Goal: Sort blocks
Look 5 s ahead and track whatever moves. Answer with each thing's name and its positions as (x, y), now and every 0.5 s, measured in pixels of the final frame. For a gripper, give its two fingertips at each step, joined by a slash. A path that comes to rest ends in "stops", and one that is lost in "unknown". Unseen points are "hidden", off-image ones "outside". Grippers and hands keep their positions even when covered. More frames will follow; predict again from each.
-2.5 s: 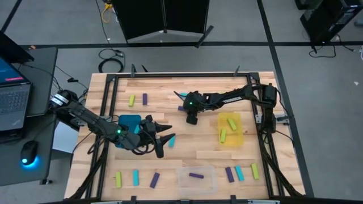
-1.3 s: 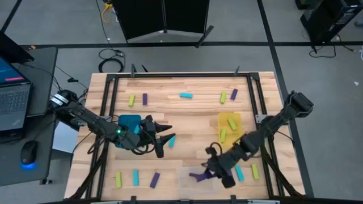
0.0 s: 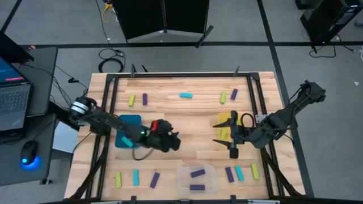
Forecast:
robot's left gripper: (174, 129)/(179, 133) (172, 135)/(178, 139) (170, 136)/(176, 141) (168, 138)/(178, 146) (172, 141)/(175, 143) (163, 130)/(166, 133) (139, 129)/(142, 130) (128, 136)/(134, 139) (129, 130)/(141, 137) (162, 120)/(172, 132) (171, 108)/(180, 122)
robot's right gripper: (213, 140)/(213, 127) (214, 140)/(214, 127) (214, 141)/(215, 127) (214, 141)/(215, 127) (214, 141)/(215, 127) (214, 140)/(215, 127) (214, 141)/(214, 128) (212, 143)/(212, 131) (207, 138)/(208, 126) (202, 104)/(206, 95) (215, 85)/(220, 78)

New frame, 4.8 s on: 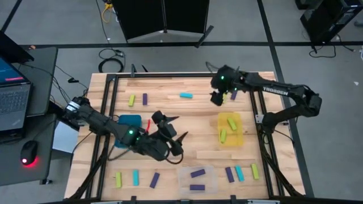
purple block: (234, 94) (234, 94) (234, 94) (234, 94) (234, 94) hidden hidden (208, 115) (207, 157) (202, 179) (201, 182)
robot's left gripper: (179, 116)/(188, 130) (164, 103)/(171, 113) (163, 97)/(169, 105) (163, 95)/(169, 104) (163, 95)/(169, 104) (163, 96)/(169, 104) (163, 96)/(169, 104) (163, 96)/(169, 103) (164, 99)/(169, 106) (165, 101)/(170, 108) (157, 102)/(163, 106)
robot's right gripper: (210, 94)/(214, 87) (223, 80)/(230, 76) (229, 91)/(238, 89) (230, 95)/(240, 94) (230, 96)/(238, 95) (231, 97)/(234, 97) (229, 93)/(233, 92) (210, 106)/(212, 103) (206, 165)/(205, 160) (204, 180)/(201, 172) (207, 152)/(205, 140)

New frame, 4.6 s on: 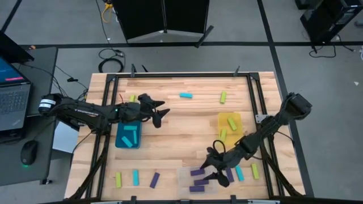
lime green block: (132, 100) (132, 100) (132, 100) (132, 100) (132, 100) hidden hidden hidden hidden (228, 121) (230, 127)
robot's left gripper: (165, 102)/(170, 109) (154, 101)/(160, 105) (134, 95)/(141, 98) (128, 97)/(136, 100) (127, 102)/(137, 105) (132, 104)/(136, 105) (132, 101)/(135, 102) (152, 92)/(155, 93) (196, 108)/(198, 111) (225, 121)/(226, 124) (225, 119)/(228, 128)
robot's right gripper: (203, 179)/(200, 169) (210, 145)/(209, 133) (215, 139)/(215, 128) (216, 141)/(215, 130) (216, 141)/(215, 130) (216, 141)/(215, 130) (216, 141)/(215, 130) (220, 136)/(218, 124) (235, 120)/(234, 106) stops

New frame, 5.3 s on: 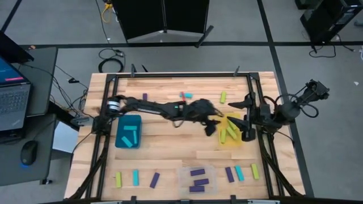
robot's left gripper: (217, 113)/(221, 121) (181, 104)/(184, 110) (163, 101)/(165, 107) (158, 99)/(160, 106) (158, 99)/(160, 106) (158, 100)/(160, 106) (158, 100)/(160, 106) (158, 104)/(160, 109) stops
robot's right gripper: (227, 117)/(228, 104) (207, 102)/(211, 92) (193, 98)/(197, 90) (189, 99)/(190, 90) (189, 98)/(191, 90) (189, 98)/(190, 89) (189, 100)/(190, 91) (180, 95)/(182, 86) (186, 99)/(187, 90) (188, 99)/(189, 91) (189, 100)/(190, 91)

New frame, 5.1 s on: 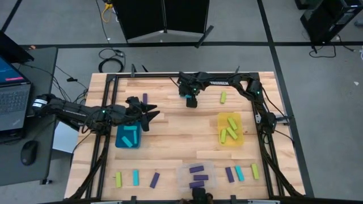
teal block: (130, 128) (130, 128) (130, 128) (130, 128) (130, 128) (130, 128) (130, 128) (128, 136) stops
teal block: (186, 95) (186, 95) hidden (175, 99) (165, 105) (146, 118) (129, 126) stops
robot's left gripper: (157, 106)/(160, 111) (157, 106)/(160, 111) (157, 106)/(160, 111) (157, 106)/(160, 111) (158, 102)/(160, 108) (151, 98)/(150, 106) (139, 99)/(136, 107) (140, 102)/(136, 110) (139, 104)/(136, 113) (153, 105)/(155, 110) (157, 137)/(161, 143)
robot's right gripper: (189, 100)/(190, 92) (190, 99)/(190, 95) (190, 99)/(190, 96) (187, 99)/(187, 95) (166, 111)/(166, 107) (146, 120)/(146, 116) (132, 130)/(132, 126) (127, 126)/(129, 118) (132, 122)/(134, 115) (186, 108)/(190, 101) (216, 121)/(218, 114)

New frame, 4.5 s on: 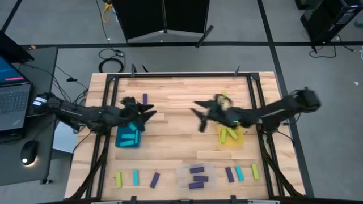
purple block: (154, 180) (154, 180) hidden hidden hidden hidden hidden (197, 168) hidden (187, 176) (187, 176)
robot's left gripper: (154, 106)/(156, 111) (156, 139)/(160, 144) (155, 172)/(159, 178) (151, 175)/(157, 184) (151, 175)/(159, 184) (153, 175)/(157, 178) (162, 165)/(164, 168) (198, 167)/(199, 171) (194, 169)/(198, 180) (155, 158)/(162, 167) (125, 173)/(133, 179)
robot's right gripper: (190, 107)/(193, 101) (217, 123)/(219, 116) (219, 128)/(221, 121) stops

